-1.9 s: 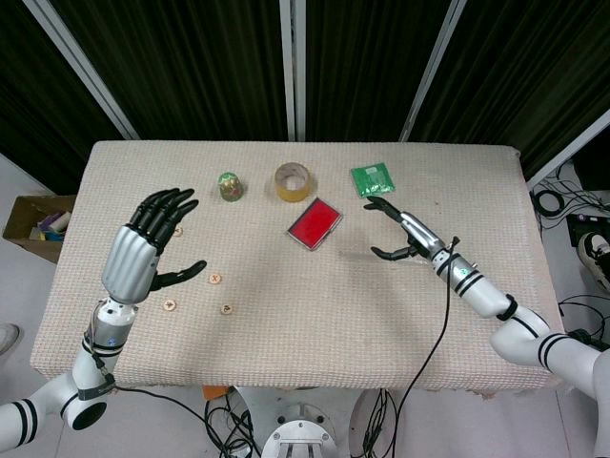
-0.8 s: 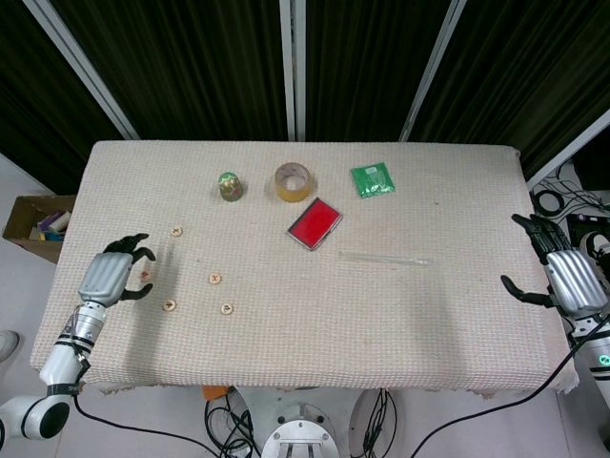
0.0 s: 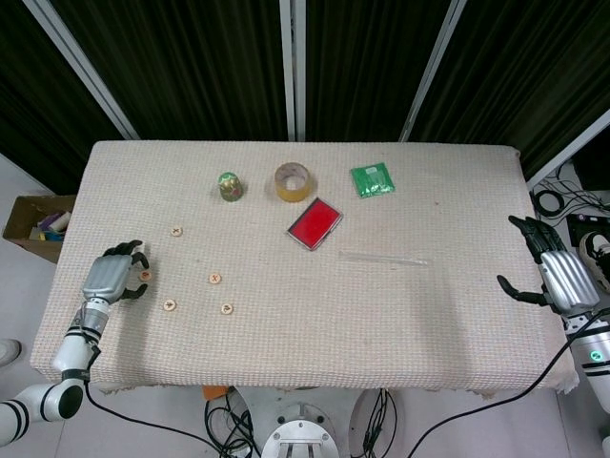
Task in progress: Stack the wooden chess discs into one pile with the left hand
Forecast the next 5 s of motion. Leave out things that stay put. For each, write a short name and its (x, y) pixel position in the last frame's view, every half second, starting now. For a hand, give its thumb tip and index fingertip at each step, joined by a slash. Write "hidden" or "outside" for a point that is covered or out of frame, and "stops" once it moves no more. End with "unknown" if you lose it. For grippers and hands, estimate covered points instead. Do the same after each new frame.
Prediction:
wooden chess disc with red character: (145, 276) (144, 273) (175, 240) (177, 233) stops
left robot hand: (146, 284)/(148, 268) (144, 279)/(146, 267) (174, 247)/(176, 235) (177, 239)/(178, 227) (176, 235)/(178, 223) (175, 236)/(176, 224) (174, 236)/(176, 216) (168, 272)/(171, 251) (164, 311)/(168, 293) (167, 313)/(171, 297) (170, 310)/(173, 296)
right robot hand: (498, 276)/(509, 218) (504, 277)/(516, 219) (507, 278)/(519, 220) (512, 277)/(525, 220) (514, 277)/(529, 220) (515, 277)/(529, 220) stops

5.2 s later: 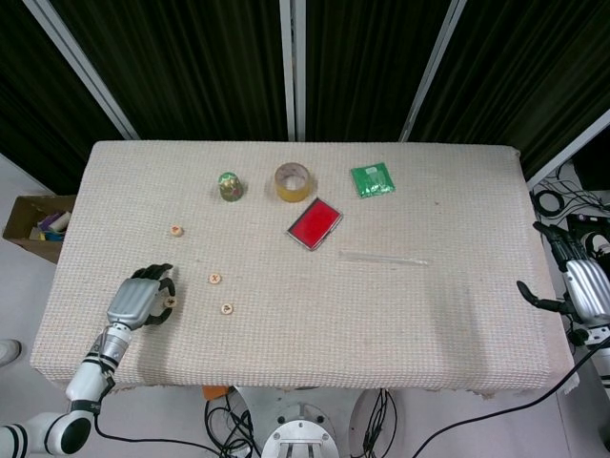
wooden chess disc with black character: (171, 302) (174, 257) (176, 233) (172, 229) (172, 228) (173, 228) (173, 228) (173, 228) hidden (173, 228) (173, 228)
left robot hand: (171, 308)/(173, 296) (173, 264)/(175, 252) (177, 240)/(178, 228) (173, 236)/(173, 223) (172, 235)/(172, 222) (173, 234)/(173, 222) (174, 235)/(174, 222) (181, 246)/(182, 231) (193, 273)/(200, 254) (205, 282)/(213, 266) (212, 283)/(217, 270)
right robot hand: (518, 281)/(533, 224) (519, 281)/(534, 224) (522, 281)/(538, 224) (523, 281)/(540, 224) (524, 281)/(542, 225) (526, 281)/(543, 225) (527, 281)/(544, 225) (527, 282)/(545, 226) (526, 283)/(544, 227) (533, 290)/(552, 232) (531, 288)/(551, 231)

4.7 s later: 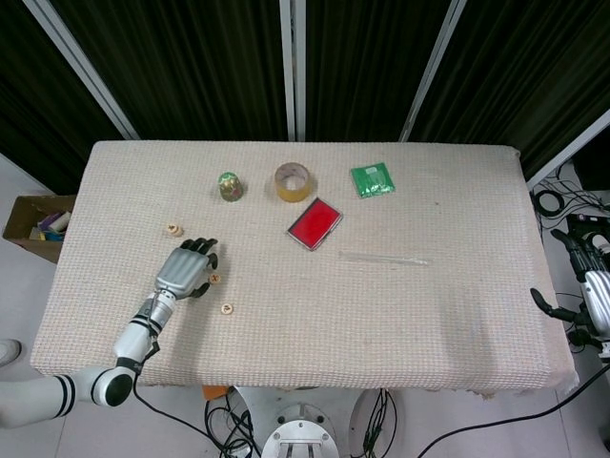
wooden chess disc with red character: (215, 279) (215, 279) (213, 266) (190, 244) (171, 227) stops
left robot hand: (209, 283)/(215, 268) (213, 283)/(218, 272) (213, 272)/(216, 260) (190, 250)/(192, 239) (171, 233)/(172, 221) (168, 233)/(169, 221) (168, 232)/(169, 221) (170, 232)/(171, 220) (171, 235)/(173, 218) (178, 264)/(183, 244) (200, 299)/(207, 279)

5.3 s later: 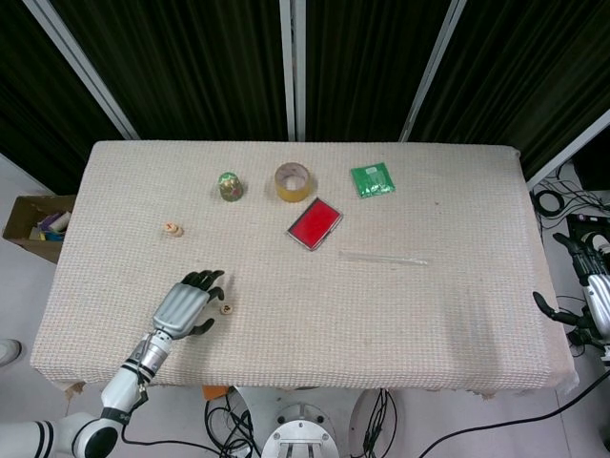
wooden chess disc with black character: (227, 309) (227, 309) (227, 307) (211, 268) (180, 219) (173, 222) (169, 225) stops
left robot hand: (213, 320)/(222, 300) (226, 315)/(234, 299) (224, 313)/(229, 302) (209, 275)/(213, 262) (181, 226)/(182, 214) (173, 229)/(174, 217) (169, 231)/(170, 220) (169, 232)/(170, 220) (166, 232)/(167, 216) (141, 242)/(140, 216) (93, 292)/(88, 258)
right robot hand: (534, 293)/(553, 236) (539, 294)/(559, 237) (540, 294)/(560, 237) (541, 294)/(562, 237) (543, 293)/(565, 237) (543, 292)/(564, 236) (543, 293)/(565, 236) (545, 293)/(567, 237) (546, 294)/(568, 239) (541, 297)/(561, 242) (522, 303)/(539, 246)

